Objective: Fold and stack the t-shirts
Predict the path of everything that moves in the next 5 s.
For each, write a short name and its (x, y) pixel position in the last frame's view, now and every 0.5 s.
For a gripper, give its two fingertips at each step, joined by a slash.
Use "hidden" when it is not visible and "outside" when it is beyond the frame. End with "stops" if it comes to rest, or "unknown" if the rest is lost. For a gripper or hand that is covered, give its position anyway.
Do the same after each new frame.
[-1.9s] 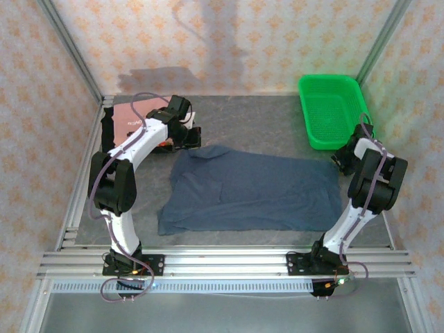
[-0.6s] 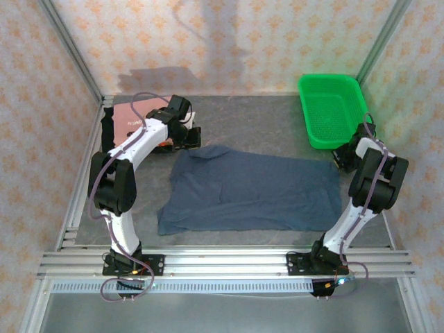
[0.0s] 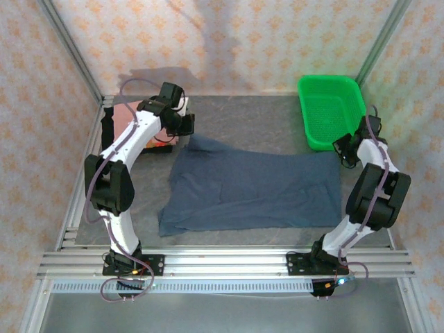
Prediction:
blue t-shirt: (247, 187) (247, 187) (246, 193) (244, 200) (243, 201) stops
robot's left gripper: (194, 131)/(194, 131) (189, 130)/(189, 130) (177, 151)/(177, 151) (168, 175)/(168, 175) (163, 191)/(163, 191) (167, 207)/(167, 207) (154, 204)/(171, 197) (189, 180)/(199, 178) (195, 180)/(203, 180) (198, 186)/(203, 186) (201, 194)/(201, 194)
robot's right gripper: (337, 150)/(337, 151) (336, 154)/(336, 154) (334, 169)/(334, 169) (335, 190)/(335, 190) (336, 199)/(336, 199) (334, 207)/(334, 207) (328, 188)/(341, 205) (297, 169)/(311, 184) stops

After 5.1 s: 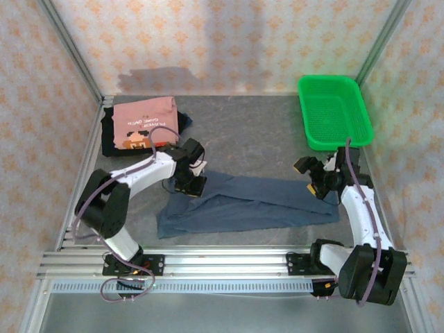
blue t-shirt: (241, 202) (241, 202) (241, 202) (246, 191) (251, 179) (243, 172) (229, 169) stops
robot's left gripper: (201, 195)/(201, 195) (203, 215)/(215, 219) (193, 199)/(198, 198) (201, 180)/(204, 180) (223, 132)/(228, 131) (232, 116)/(237, 114) (214, 107)/(227, 97) (192, 159)/(206, 156) (197, 228)/(205, 226) (205, 229)/(211, 227) (203, 234)/(209, 232)
robot's right gripper: (294, 168)/(307, 183) (293, 169)/(306, 184) (276, 180)/(290, 188) (292, 199)/(298, 202) (274, 204)/(281, 207) (242, 202)/(248, 207) (220, 192)/(233, 202) (243, 215)/(257, 220) (239, 226)/(250, 229) (240, 231)/(248, 233) (242, 232)/(246, 233)

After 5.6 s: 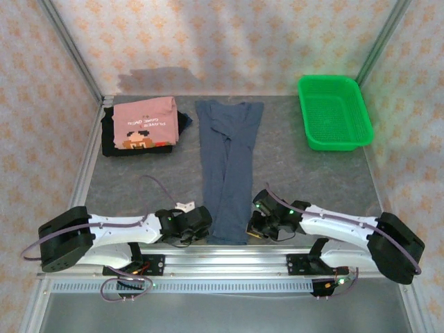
blue t-shirt: (229, 169) (229, 169) (229, 169) (229, 167) (229, 164) (229, 153) (229, 146) stops
robot's left gripper: (203, 234)/(206, 233) (204, 233)/(205, 233) (206, 233)/(206, 232) (201, 231)/(201, 231) (205, 221)/(205, 221) (200, 183)/(200, 183) (194, 153)/(194, 153) (200, 152)/(207, 148) (215, 166)/(222, 163) (213, 167)/(221, 165) (218, 166)/(223, 165)
robot's right gripper: (247, 233)/(249, 234) (243, 231)/(249, 232) (243, 233)/(245, 234) (249, 234)/(249, 234) (250, 229)/(250, 229) (248, 190)/(248, 190) (249, 163)/(249, 163) (244, 155)/(250, 159) (246, 153)/(258, 159) (235, 174)/(244, 177) (232, 177)/(241, 180)

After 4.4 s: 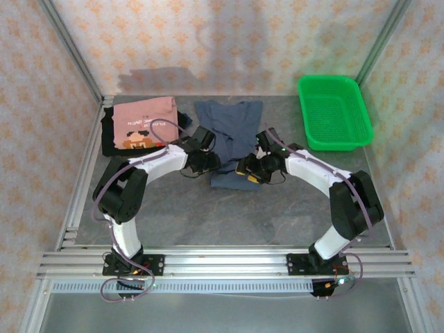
blue t-shirt: (230, 143) (230, 143) (230, 144) (230, 144) (230, 144) (230, 144) (230, 144) (228, 142) (224, 147) (224, 162) (222, 163)
robot's left gripper: (212, 169)/(220, 167) (218, 166)/(223, 164) (224, 159)/(224, 159) (220, 145)/(220, 145) (191, 131)/(207, 123) (197, 184)/(210, 177) (206, 186)/(217, 179) (208, 185)/(210, 184) (207, 183)/(207, 183) (202, 200)/(202, 200) (195, 187)/(195, 187)
robot's right gripper: (237, 173)/(247, 177) (232, 176)/(241, 179) (236, 182)/(243, 184) (237, 187)/(244, 190) (240, 183)/(253, 187) (245, 185)/(259, 192) (242, 183)/(254, 191) (247, 186)/(251, 189) (245, 180)/(245, 180) (244, 199)/(244, 199) (244, 181)/(244, 181)

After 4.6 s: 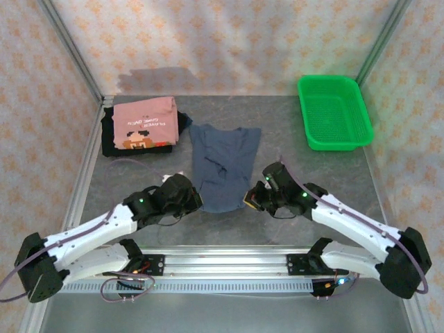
blue t-shirt: (224, 166) (222, 163) (221, 160) (222, 158) (221, 156) (221, 156) (221, 156) (222, 156) (223, 155) (213, 137) (203, 113)
robot's left gripper: (201, 202)/(201, 202) (194, 182)/(194, 182) (199, 154)/(199, 154) (202, 145)/(202, 145) (199, 121)/(208, 112) (177, 141)/(196, 130) (181, 162)/(200, 154) (194, 157)/(213, 153) (208, 153)/(209, 153) (206, 125)/(206, 125) (201, 89)/(202, 89)
robot's right gripper: (244, 201)/(244, 201) (245, 175)/(245, 175) (248, 148)/(248, 148) (247, 147)/(247, 147) (250, 122)/(258, 131) (243, 136)/(258, 147) (240, 169)/(258, 178) (243, 170)/(260, 179) (248, 172)/(265, 180) stops

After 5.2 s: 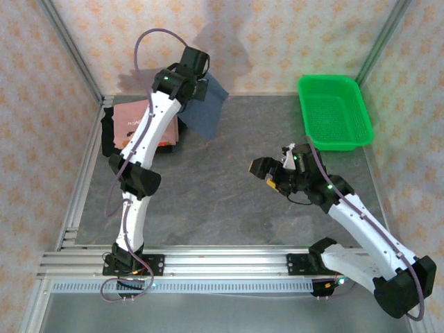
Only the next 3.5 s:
blue t-shirt: (201, 105) (171, 102) (159, 110) (152, 113) stops
robot's left gripper: (194, 87)/(194, 87) (168, 83)/(168, 84) (148, 95)/(148, 95) (109, 100)/(135, 98) (80, 114)/(107, 100) (121, 172)/(146, 167) (137, 160)/(160, 158) (137, 156)/(161, 155)
robot's right gripper: (248, 172)/(266, 179) (247, 172)/(265, 180) (242, 171)/(260, 181) (237, 162)/(255, 171) (277, 151)/(298, 159) (314, 176)/(339, 186) (307, 159)/(331, 165) (305, 153)/(329, 158)

